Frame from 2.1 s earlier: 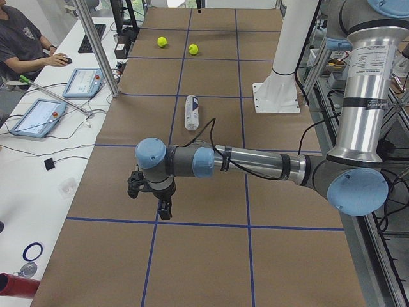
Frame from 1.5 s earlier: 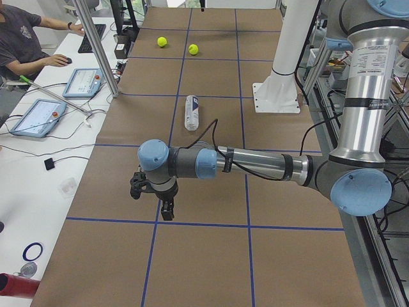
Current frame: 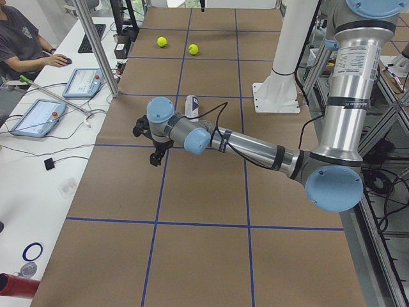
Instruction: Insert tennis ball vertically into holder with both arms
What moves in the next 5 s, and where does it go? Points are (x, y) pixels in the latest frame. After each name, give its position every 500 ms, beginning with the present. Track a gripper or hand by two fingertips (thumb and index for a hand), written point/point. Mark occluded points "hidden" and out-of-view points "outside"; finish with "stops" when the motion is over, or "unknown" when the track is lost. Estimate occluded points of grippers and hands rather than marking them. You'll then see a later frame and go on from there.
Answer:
hand on the left: (63, 56)/(70, 59) (63, 56)/(70, 59) (63, 56)/(70, 59) (63, 56)/(70, 59) (61, 54)/(67, 57) (58, 52)/(65, 54) (56, 51)/(63, 52) outside outside outside outside
robot's left gripper: (159, 165)/(171, 148) (168, 113)/(182, 104) (176, 93)/(191, 89) (184, 88)/(199, 86) (185, 91)/(200, 91) (185, 92)/(199, 94) (184, 95)/(199, 97) (183, 99)/(197, 100) (182, 100)/(196, 102) stops

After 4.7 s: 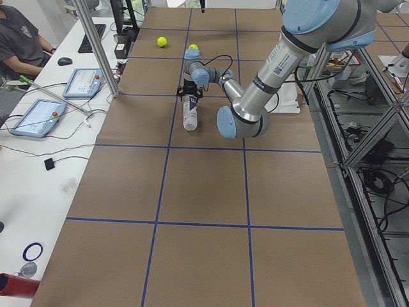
clear tennis ball can: (190, 113) (190, 113) (190, 113) (189, 113) (189, 113) (186, 105) (183, 95) (180, 86) (181, 79) (183, 79) (185, 79)
robot's left gripper: (182, 101)/(196, 103) (182, 102)/(196, 103) (182, 102)/(196, 103) (182, 102)/(196, 103) (182, 102)/(195, 103) (182, 100)/(194, 101) (176, 84)/(189, 85) (172, 67)/(185, 67) (173, 63)/(186, 62) (175, 65)/(188, 62) (177, 65)/(190, 62)

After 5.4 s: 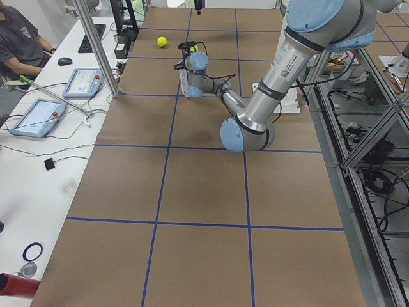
robot's right gripper: (199, 15)/(197, 10) (199, 27)/(197, 22) (199, 43)/(197, 38) (198, 50)/(196, 44) (195, 53)/(193, 47) (194, 54)/(193, 49) (194, 54)/(192, 49) (193, 52)/(192, 48) (188, 50)/(188, 46) (186, 52)/(188, 49) (185, 59)/(188, 56)

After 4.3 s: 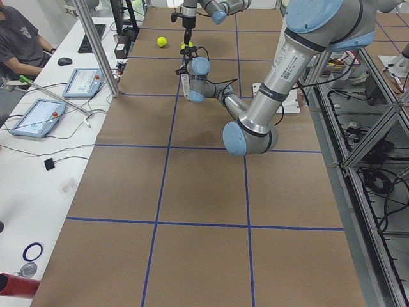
yellow tennis ball: (187, 45) (187, 51) (187, 57) (187, 59) (187, 60) (186, 63) (187, 79) (187, 93) stops
robot's right gripper: (186, 51)/(188, 48) (184, 56)/(187, 53) (186, 62)/(189, 59) (186, 64)/(189, 60) (186, 64)/(189, 60) (186, 64)/(189, 60) (186, 64)/(190, 60) (186, 63)/(189, 59) (179, 54)/(183, 50) (167, 37)/(171, 33) (162, 29)/(166, 24)

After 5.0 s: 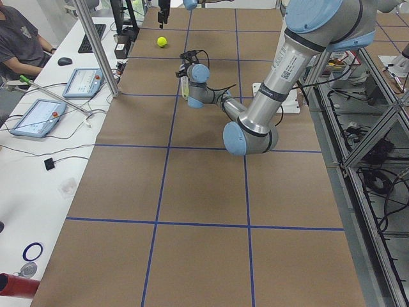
yellow tennis ball: (162, 42) (162, 42) (162, 42) (162, 42) (162, 42) (162, 42) (160, 41) (159, 40) (164, 40) (176, 42) (181, 47)
robot's right gripper: (162, 29)/(166, 24) (162, 31)/(166, 26) (160, 37)/(164, 31) (160, 40)/(163, 33) (160, 44)/(163, 37) (161, 46)/(164, 39) (161, 46)/(164, 39) (160, 45)/(162, 39) (159, 41)/(162, 37) (174, 43)/(177, 41) (187, 53)/(190, 51)

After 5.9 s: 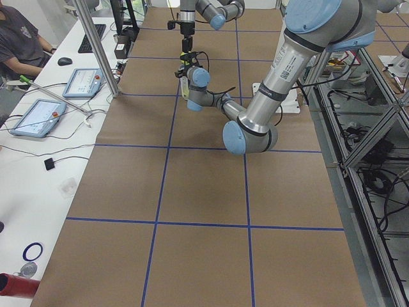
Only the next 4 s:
yellow tennis ball: (186, 58) (186, 60) (185, 61) (185, 64) (186, 74) (187, 84) hidden hidden (187, 84)
robot's left gripper: (179, 71)/(193, 67) (179, 72)/(193, 67) (179, 72)/(193, 67) (179, 72)/(193, 67) (179, 71)/(193, 67) (180, 71)/(194, 67) (179, 83)/(194, 78) (158, 100)/(173, 93) (131, 126)/(141, 118)
robot's right gripper: (186, 61)/(189, 58) (185, 62)/(188, 60) (185, 63)/(188, 61) (185, 64)/(188, 61) (185, 63)/(188, 60) (184, 62)/(187, 59) (180, 54)/(184, 51) (177, 43)/(180, 38) (178, 29)/(180, 24)

